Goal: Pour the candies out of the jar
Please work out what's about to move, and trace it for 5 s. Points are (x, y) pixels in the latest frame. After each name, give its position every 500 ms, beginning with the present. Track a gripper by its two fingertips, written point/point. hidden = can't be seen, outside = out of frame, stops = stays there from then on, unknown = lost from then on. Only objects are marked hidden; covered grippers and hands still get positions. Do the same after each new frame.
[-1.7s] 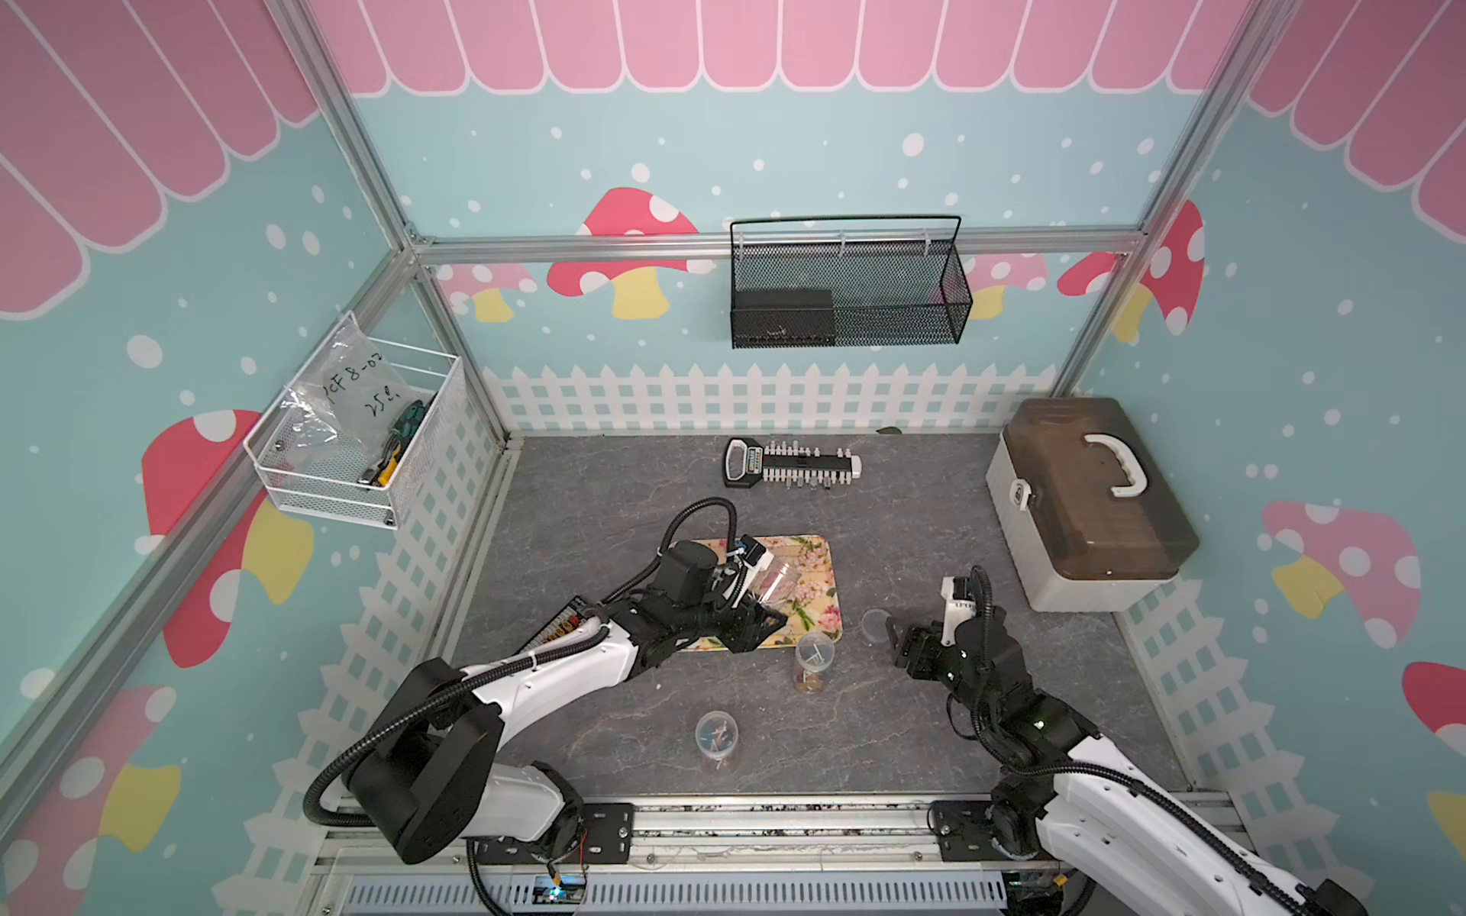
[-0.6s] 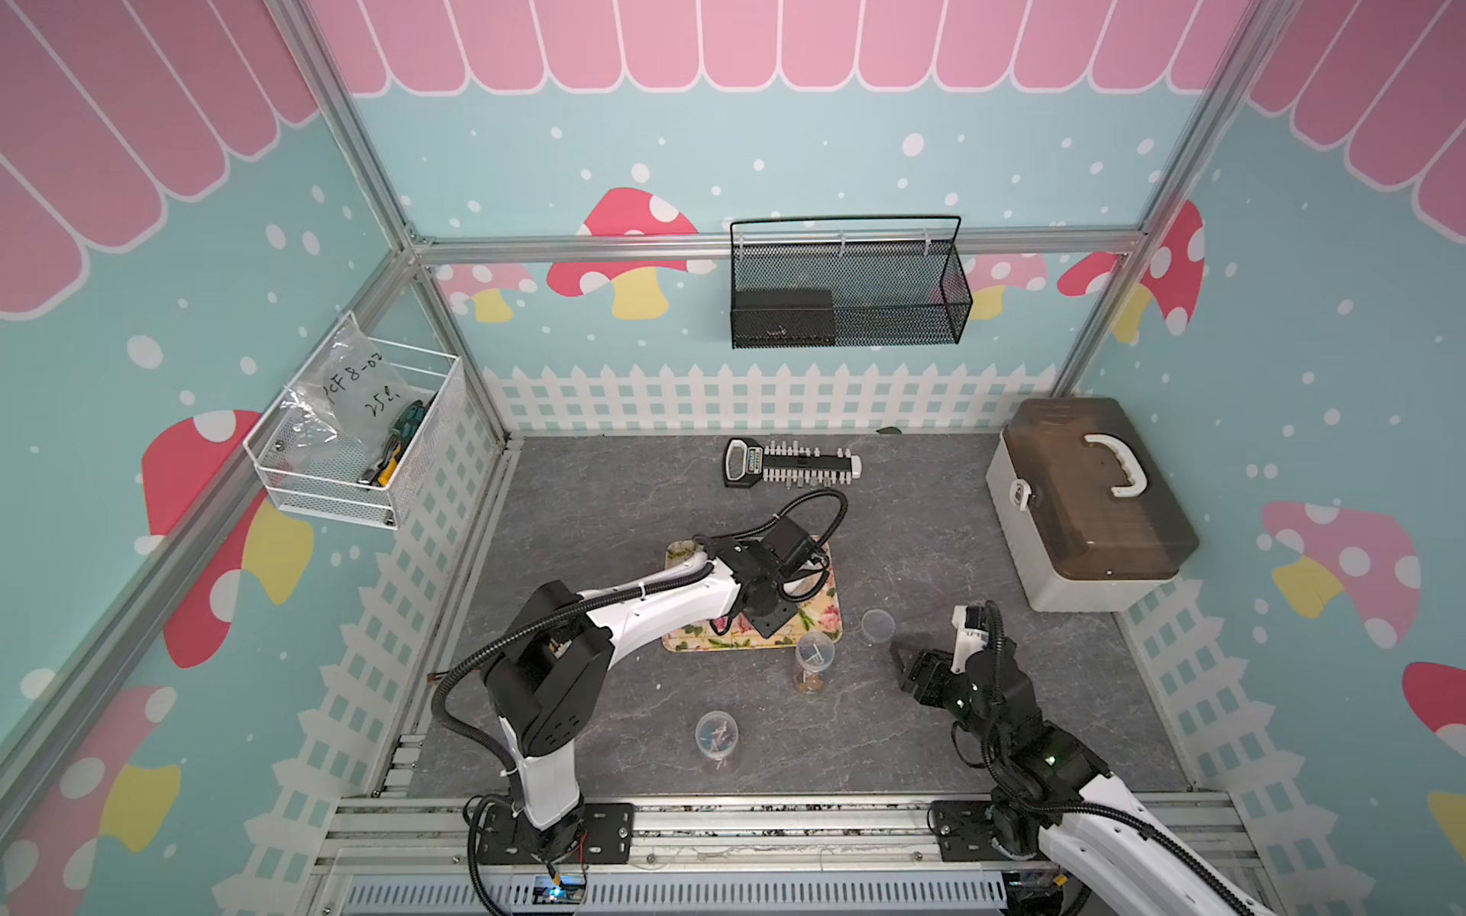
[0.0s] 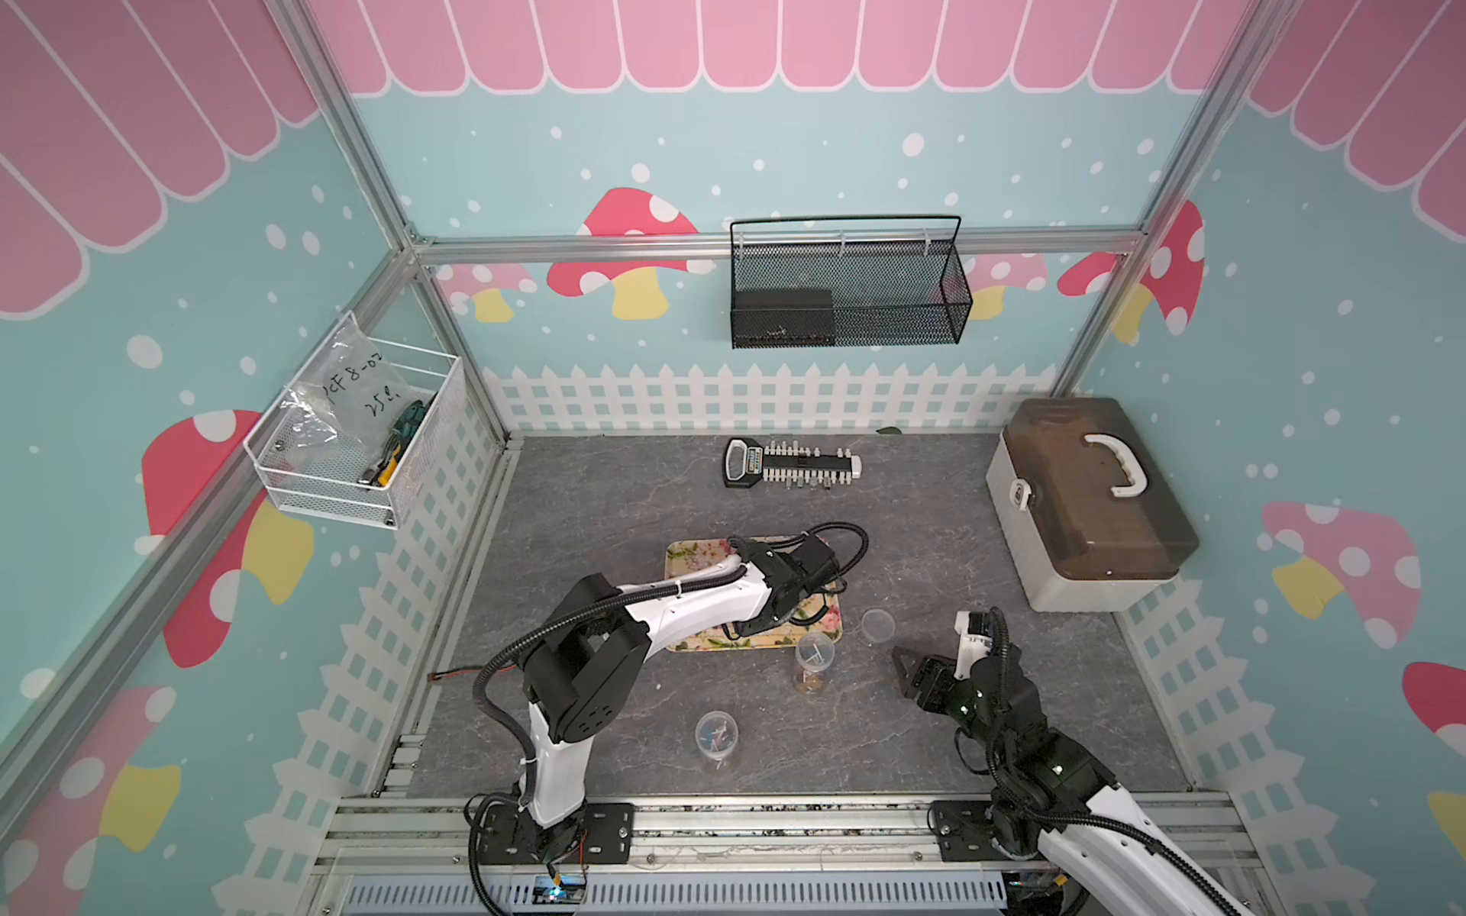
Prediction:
clear open plastic jar: (820, 602) (825, 615) (827, 627) (827, 627) (825, 619) (771, 567) (745, 551) (764, 559) hidden hidden (772, 589)
robot's left gripper: (734, 578)/(742, 609) (733, 571)/(734, 602) (730, 579)/(728, 611) (729, 581)/(726, 612) (729, 575)/(729, 607) (722, 556)/(741, 586) (716, 558)/(742, 583) (732, 568)/(757, 592) (708, 569)/(713, 601) (708, 565)/(710, 598) (721, 576)/(742, 608)
robot's right gripper: (894, 652)/(929, 661) (892, 656)/(926, 665) (892, 658)/(925, 667) (893, 656)/(925, 664) (893, 656)/(926, 665) (892, 649)/(927, 659) (871, 618)/(906, 624) (850, 586)/(883, 586) (862, 605)/(896, 606) (863, 609)/(896, 610) (835, 567)/(863, 562)

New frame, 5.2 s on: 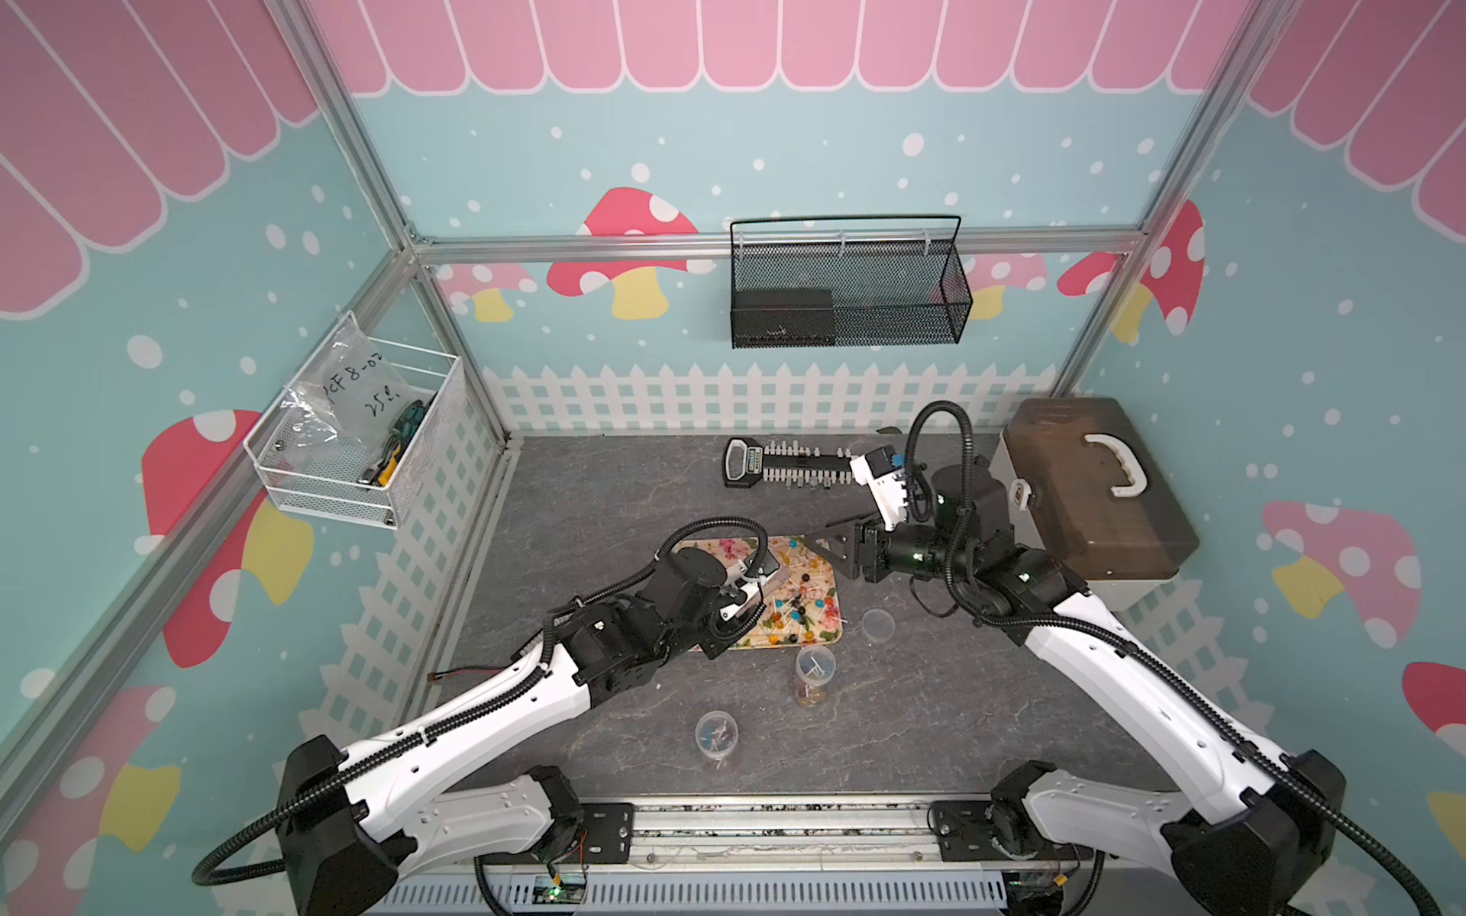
clear open plastic jar: (772, 589) (781, 584) (781, 586) (790, 538) (799, 490) (780, 496) stops
robot's left gripper: (732, 575)/(754, 606) (748, 573)/(770, 605) (747, 573)/(773, 613) (736, 562)/(776, 616) (713, 567)/(758, 618) (682, 583)/(731, 630) (682, 584)/(732, 629) (665, 572)/(722, 596) (679, 584)/(730, 591) (673, 592)/(720, 590) (658, 594)/(708, 590)
robot's right gripper: (806, 540)/(825, 532) (786, 561)/(795, 555) (786, 564)/(786, 564) (803, 557)/(804, 557) (816, 470)/(817, 469) (794, 475)/(795, 474) (781, 492)/(793, 486) (787, 465)/(816, 450) (829, 613)/(862, 591) (809, 658)/(848, 628) (802, 675)/(842, 642)

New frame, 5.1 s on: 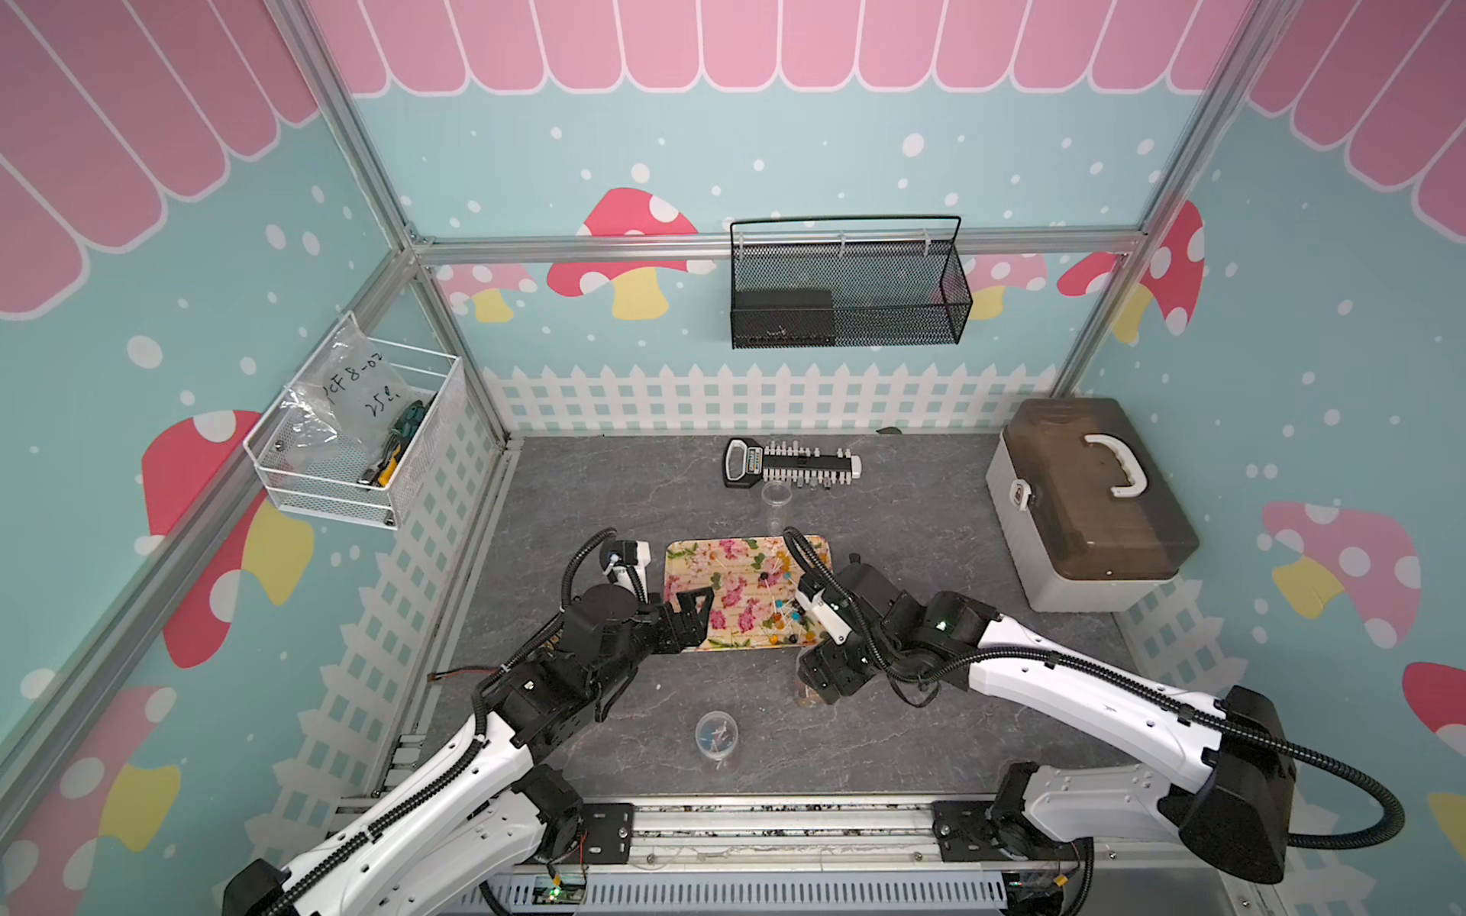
clear lidded jar of candies: (816, 671) (817, 672) (818, 673) (801, 638) (782, 600) (777, 611) (777, 611) (774, 606) (767, 593) stops
robot's left gripper: (660, 595)/(711, 592) (671, 593)/(721, 593) (669, 591)/(719, 591) (706, 586)/(749, 609) (738, 596)/(765, 653) (757, 605)/(776, 657) (769, 618)/(780, 661) (773, 620)/(784, 658) (758, 600)/(777, 633) stops
robot's right gripper: (802, 676)/(843, 644) (797, 682)/(838, 656) (806, 674)/(832, 658) (789, 635)/(812, 616) (781, 616)/(794, 592) (779, 627)/(789, 601) (778, 626)/(787, 600) (777, 619)/(791, 585) (804, 569)/(833, 547) (764, 577)/(796, 559) (757, 568)/(779, 555)

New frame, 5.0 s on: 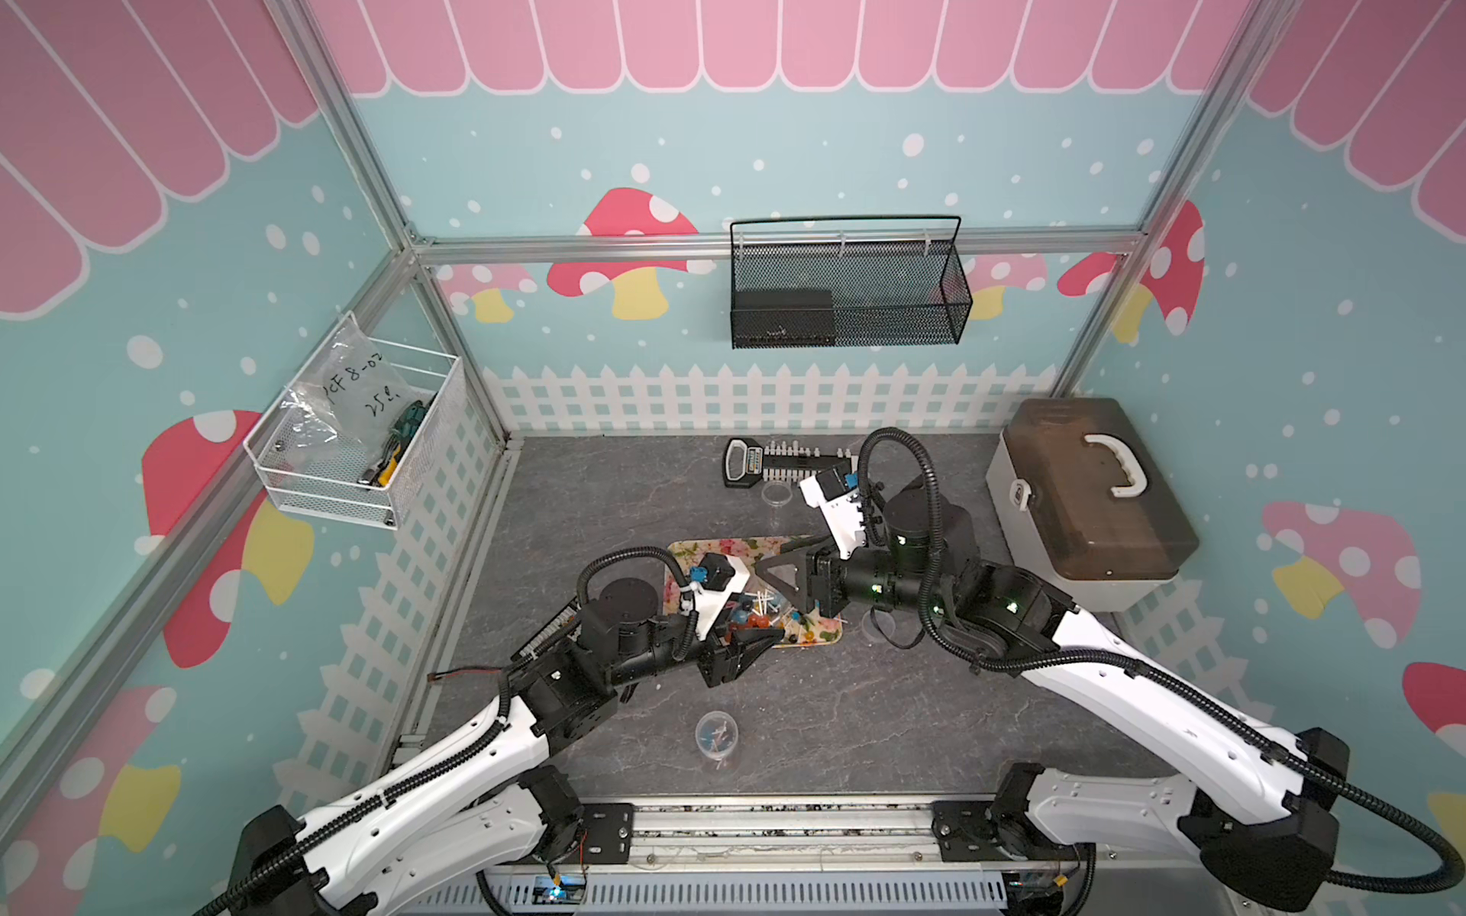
robot's right gripper: (756, 568)/(779, 555) (755, 572)/(780, 557) (757, 574)/(777, 561) (765, 594)/(771, 564) (772, 604)/(774, 559) (780, 564)/(801, 534) (752, 571)/(780, 548) (748, 566)/(769, 550) (749, 568)/(766, 551) (762, 590)/(764, 561) (773, 601)/(769, 551)

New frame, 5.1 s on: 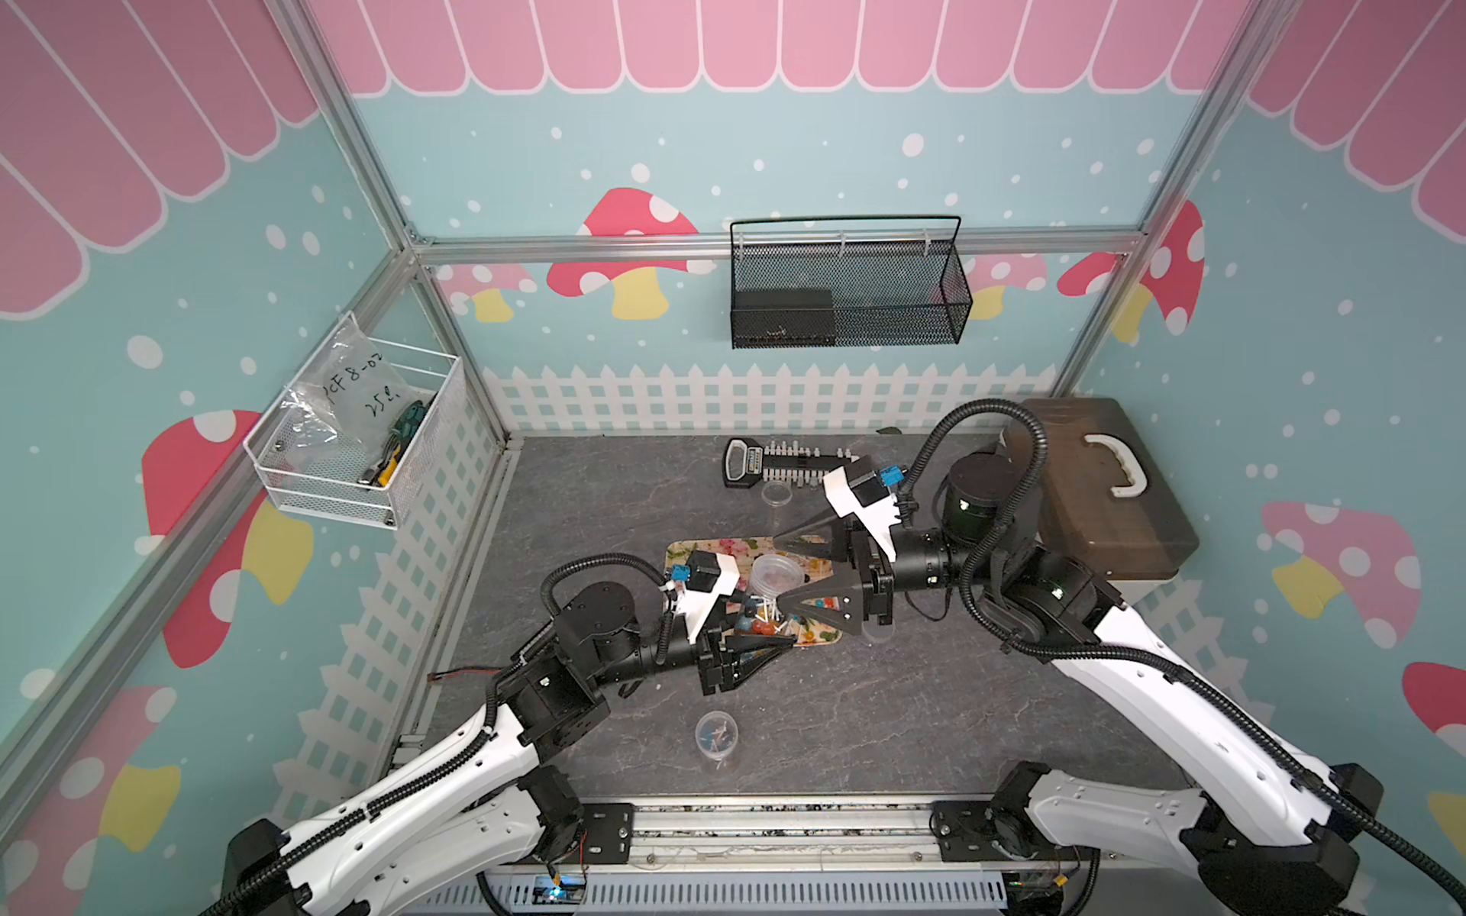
robot's right gripper: (778, 600)/(775, 548) (760, 576)/(783, 542) (751, 582)/(778, 553) (754, 583)/(770, 559) (774, 602)/(774, 566) (789, 579)/(801, 531) (750, 596)/(777, 562) (752, 584)/(769, 562) (759, 601)/(766, 566) (764, 616)/(765, 561) (762, 576)/(782, 530)

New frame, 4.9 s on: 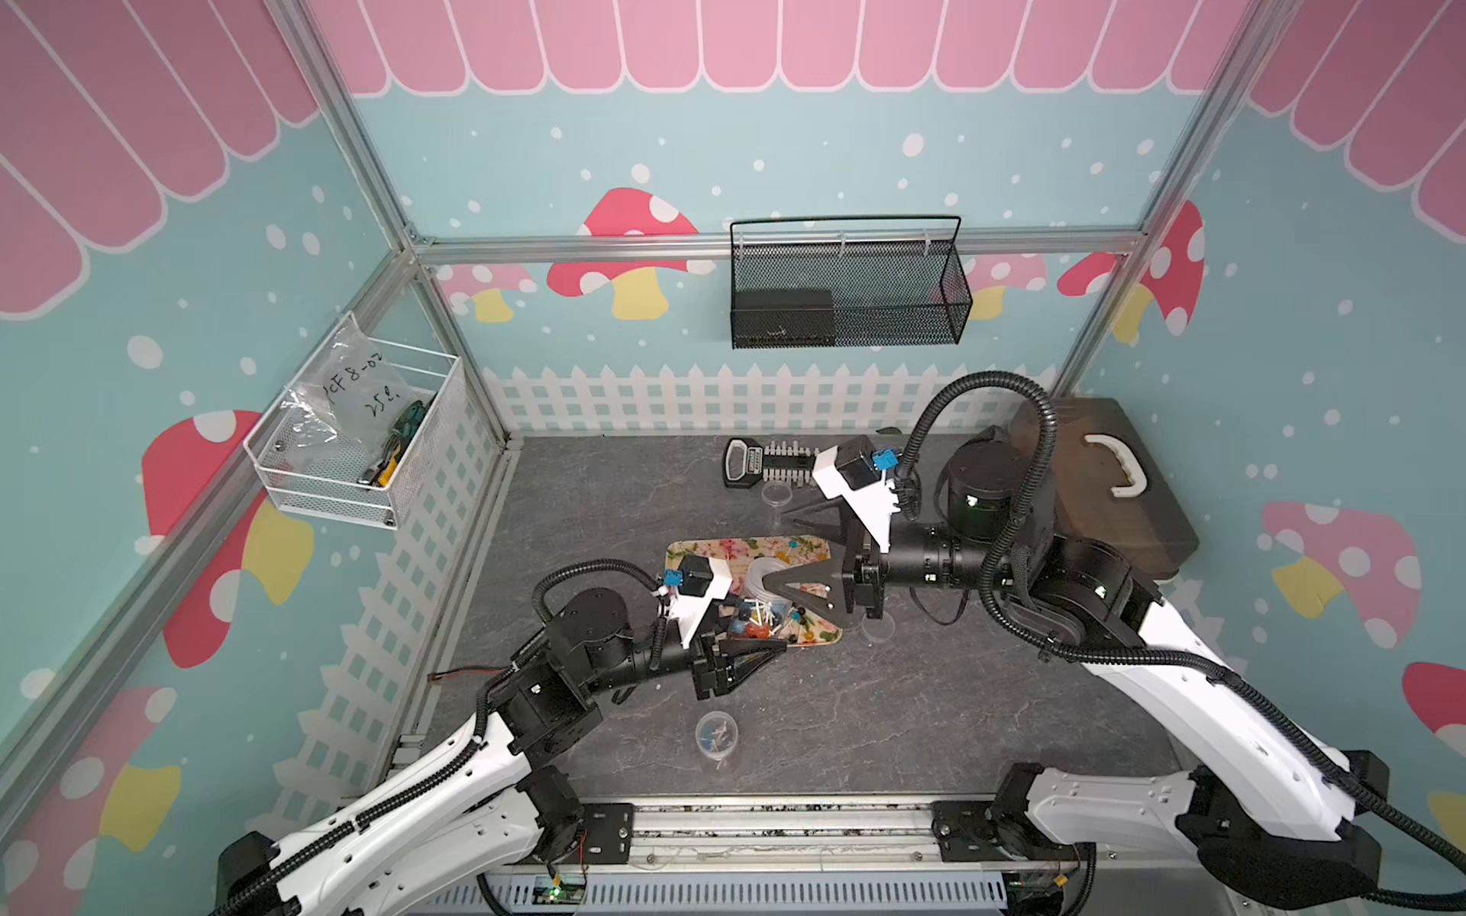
robot's right gripper: (765, 581)/(780, 526) (752, 587)/(780, 550) (739, 590)/(764, 561) (738, 590)/(752, 560) (739, 610)/(743, 572) (747, 615)/(752, 570) (749, 584)/(769, 532) (733, 594)/(766, 556) (741, 589)/(761, 563) (781, 608)/(783, 567) (773, 609)/(780, 552)

